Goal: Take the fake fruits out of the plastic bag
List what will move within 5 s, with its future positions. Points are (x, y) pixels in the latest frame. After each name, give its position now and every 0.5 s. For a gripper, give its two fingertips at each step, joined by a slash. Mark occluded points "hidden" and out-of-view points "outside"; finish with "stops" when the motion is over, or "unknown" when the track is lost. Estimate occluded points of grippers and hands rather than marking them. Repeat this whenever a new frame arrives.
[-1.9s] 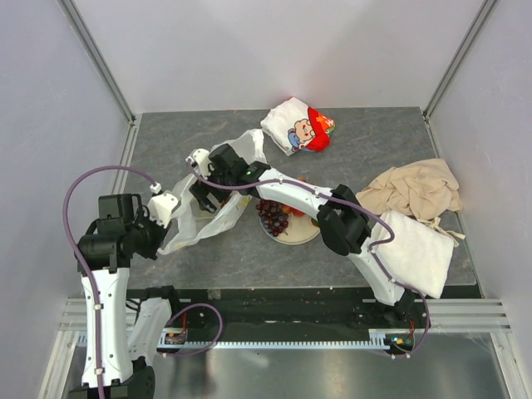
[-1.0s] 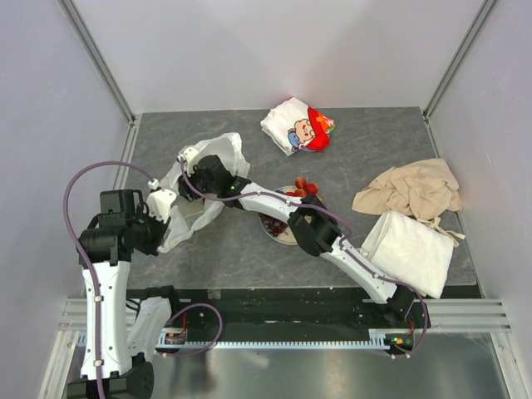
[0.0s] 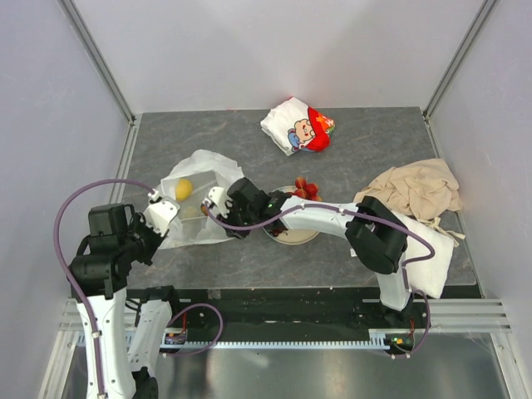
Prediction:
white plastic bag: (199, 199) (204, 205) (206, 203) (203, 198) (200, 197) (203, 193) (210, 190) (217, 187) stops
yellow lemon: (183, 189) (192, 192) (189, 192) (186, 196) hidden hidden (225, 201) (274, 223) (299, 233) hidden hidden
brown kiwi: (206, 208) hidden (209, 209) (206, 205) (202, 204) hidden hidden (215, 193) stops
robot's left gripper: (157, 239)/(157, 239) (156, 248)/(156, 248) (151, 244)/(151, 244) (153, 244)/(153, 244) (153, 242)/(153, 242) (160, 242)/(160, 242) (167, 224)/(167, 224) (171, 217)/(171, 217) (169, 217)/(169, 217) stops
robot's right gripper: (228, 234)/(230, 228) (213, 219)/(217, 205) (195, 215)/(208, 194) (171, 194)/(187, 176) (171, 193)/(182, 183) (185, 184)/(196, 169) (225, 215)/(226, 197) (288, 233)/(282, 210) (309, 243)/(296, 225) (307, 238)/(293, 222) (307, 237)/(292, 221)

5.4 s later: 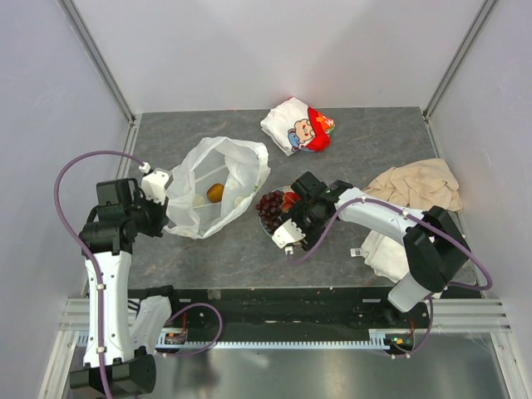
brown kiwi: (215, 193) (215, 193) (215, 193) (215, 193) (214, 194) hidden hidden (221, 195) (260, 216) hidden hidden
robot's left gripper: (167, 220)/(167, 220) (168, 221)/(168, 221) (168, 221)/(168, 221) (168, 222)/(168, 222) (169, 228)/(169, 228) (169, 232)/(169, 232) (169, 231)/(169, 231) (169, 225)/(169, 225) (171, 215)/(171, 215) stops
robot's right gripper: (307, 237)/(292, 220) (308, 237)/(291, 217) (301, 218)/(284, 192) (232, 199)/(231, 172) (208, 194)/(215, 172) (209, 205)/(216, 185) (206, 202)/(212, 186) (221, 206)/(223, 186) (270, 217)/(272, 198) (274, 203)/(281, 187) (276, 205)/(282, 188)

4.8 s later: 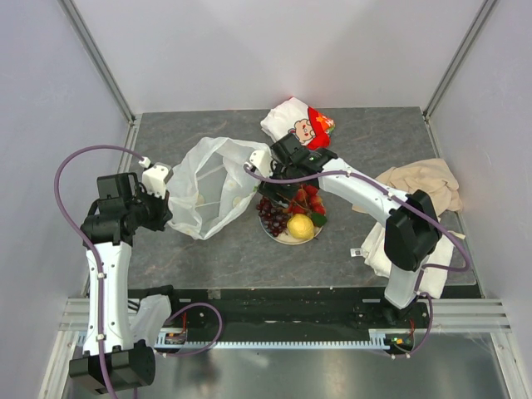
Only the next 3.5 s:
robot's left gripper: (171, 214)/(171, 214) (171, 214)/(171, 214) (171, 214)/(171, 214) (171, 214)/(171, 214) (171, 214)/(171, 214) (163, 192)/(164, 192) (154, 157)/(181, 168) (176, 145)/(200, 151)
robot's right gripper: (275, 205)/(281, 189) (281, 209)/(285, 192) (282, 215)/(287, 190) (278, 212)/(285, 187) (279, 172)/(296, 152) (313, 135)/(340, 125) (345, 124)/(374, 120) (340, 128)/(369, 128)

